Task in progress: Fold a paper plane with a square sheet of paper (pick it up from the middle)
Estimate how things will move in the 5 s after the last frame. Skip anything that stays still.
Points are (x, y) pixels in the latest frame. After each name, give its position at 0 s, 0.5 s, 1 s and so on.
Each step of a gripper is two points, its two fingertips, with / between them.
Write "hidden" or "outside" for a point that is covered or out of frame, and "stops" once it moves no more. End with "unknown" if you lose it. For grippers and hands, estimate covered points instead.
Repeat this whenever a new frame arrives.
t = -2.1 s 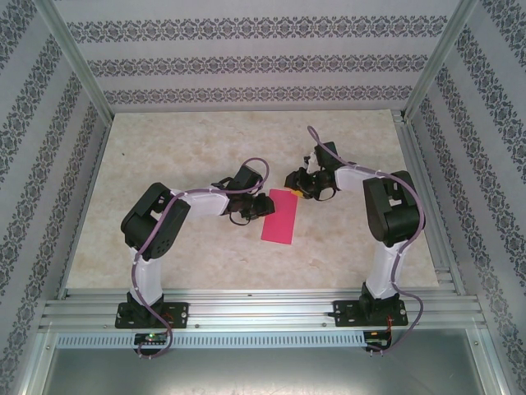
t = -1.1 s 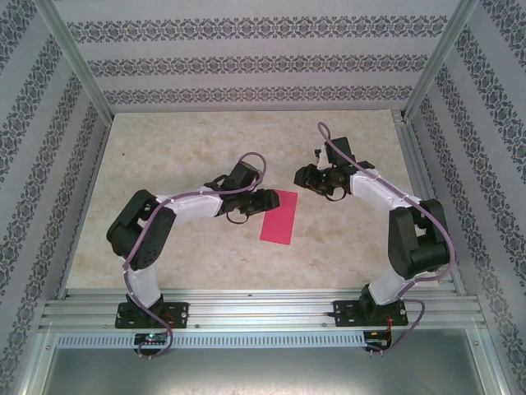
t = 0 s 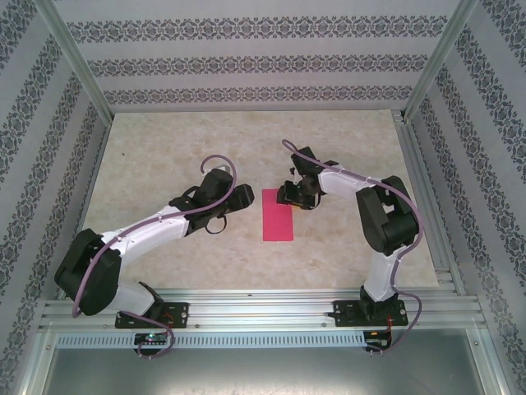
robot's left gripper: (232, 200)/(249, 195) (224, 202)/(241, 196) (213, 208)/(229, 200) (214, 207)/(230, 199) stops
robot's right gripper: (280, 204)/(291, 207) (284, 205)/(296, 201) (284, 239)/(285, 223) (283, 248)/(281, 234) (283, 247)/(281, 235) (280, 241)/(279, 228) (283, 243)/(281, 230) (283, 241)/(281, 230) (283, 242)/(281, 230) (283, 240)/(282, 231) (282, 231)/(282, 228)

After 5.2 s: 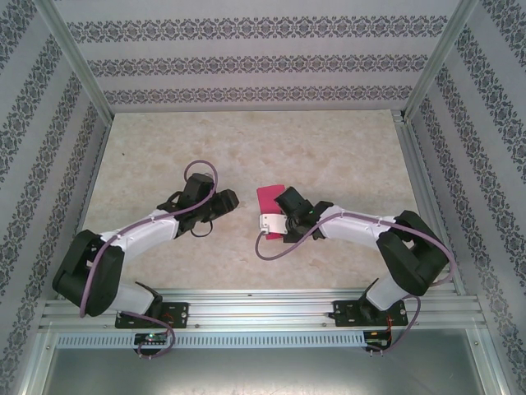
robot's left gripper: (220, 209)/(235, 201) (236, 202)/(249, 194) (227, 188)/(240, 179) (241, 194)/(254, 186) (268, 178)/(278, 172) (272, 200)/(281, 195) stops
robot's right gripper: (283, 230)/(283, 228) (281, 228)/(282, 227) (262, 225)/(263, 224) (273, 229)/(274, 227) (274, 231)/(276, 229) (271, 232)/(274, 228) (265, 232)/(271, 225) (260, 233)/(267, 225) (258, 231)/(265, 222) stops

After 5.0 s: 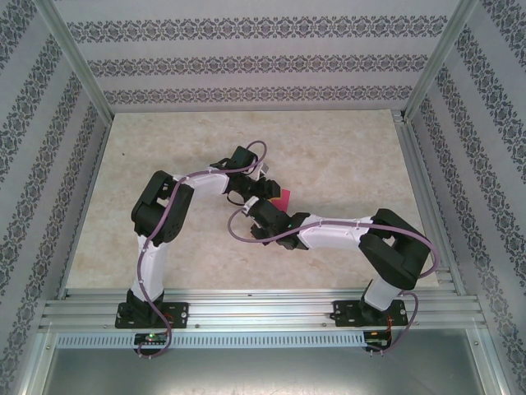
red paper sheet: (271, 213) (271, 213) (271, 213) (270, 213) (269, 212) (262, 214) (249, 219) (237, 224) (233, 228) (233, 231) (233, 232)
robot's left gripper: (271, 204)/(280, 198) (269, 198)/(282, 191) (264, 192)/(278, 186) (261, 194)/(274, 188) (249, 188)/(264, 182) (239, 180)/(254, 172) (214, 162)/(232, 154) (206, 156)/(224, 148) (233, 187)/(245, 181) (233, 216)/(240, 213) (231, 223)/(238, 220)
robot's right gripper: (257, 228)/(262, 224) (266, 227)/(268, 226) (272, 224)/(273, 224) (271, 228)/(272, 227) (266, 232)/(267, 231) (265, 225)/(266, 224) (254, 206)/(254, 206) (253, 218)/(253, 218) (247, 240)/(247, 239) (246, 247)/(247, 244) (243, 248)/(246, 240)

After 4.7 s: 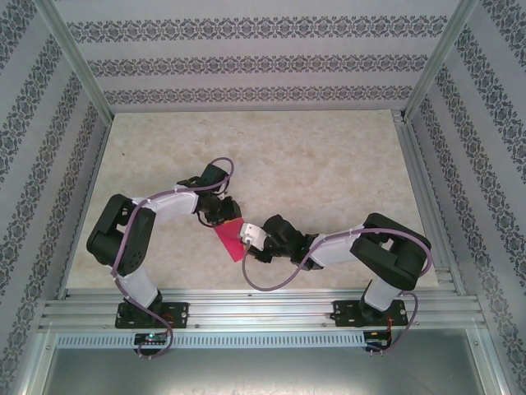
robot's left gripper: (232, 221)/(238, 218) (231, 223)/(238, 220) (231, 223)/(238, 220) (231, 222)/(238, 219) (230, 212)/(237, 209) (224, 212)/(230, 210) (221, 215)/(226, 214) (221, 215)/(226, 214) (221, 215)/(226, 214) (220, 216)/(226, 214) (221, 207)/(227, 205)
robot's right gripper: (245, 247)/(246, 242) (240, 248)/(243, 239) (236, 247)/(237, 243) (240, 237)/(240, 236) (238, 233)/(238, 232) (237, 230)/(238, 230) stops

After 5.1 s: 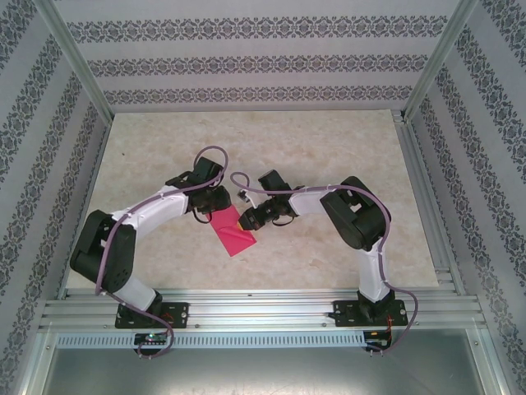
robot's left gripper: (220, 205)/(227, 204) (220, 221)/(225, 218) (218, 222)/(223, 219) (216, 221)/(221, 218) (216, 221)/(221, 218) (214, 220)/(221, 216) (216, 213)/(224, 208) (217, 216)/(224, 211) (220, 217)/(226, 213) (227, 225)/(232, 221) (225, 232)/(230, 228)

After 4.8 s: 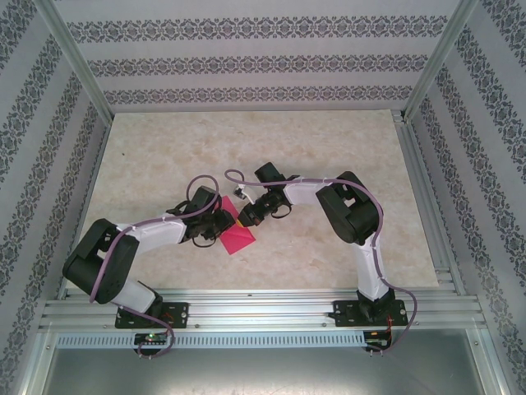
robot's left gripper: (227, 228)/(232, 224) (224, 232)/(230, 228) (224, 232)/(230, 228) (224, 232)/(230, 228) (224, 232)/(230, 228) (224, 232)/(230, 228) (225, 232)/(230, 228) (224, 231)/(230, 227) (226, 222)/(233, 218) (227, 212)/(234, 207) (231, 217)/(238, 213)
robot's right gripper: (237, 225)/(237, 225) (236, 225)/(238, 224) (238, 222)/(240, 221) (241, 241)/(242, 240) (239, 237)/(240, 237) (240, 239)/(242, 239) (244, 243)/(246, 242) (249, 224)/(252, 223) (242, 231)/(248, 228) (241, 244)/(247, 236) (238, 241)/(241, 236)

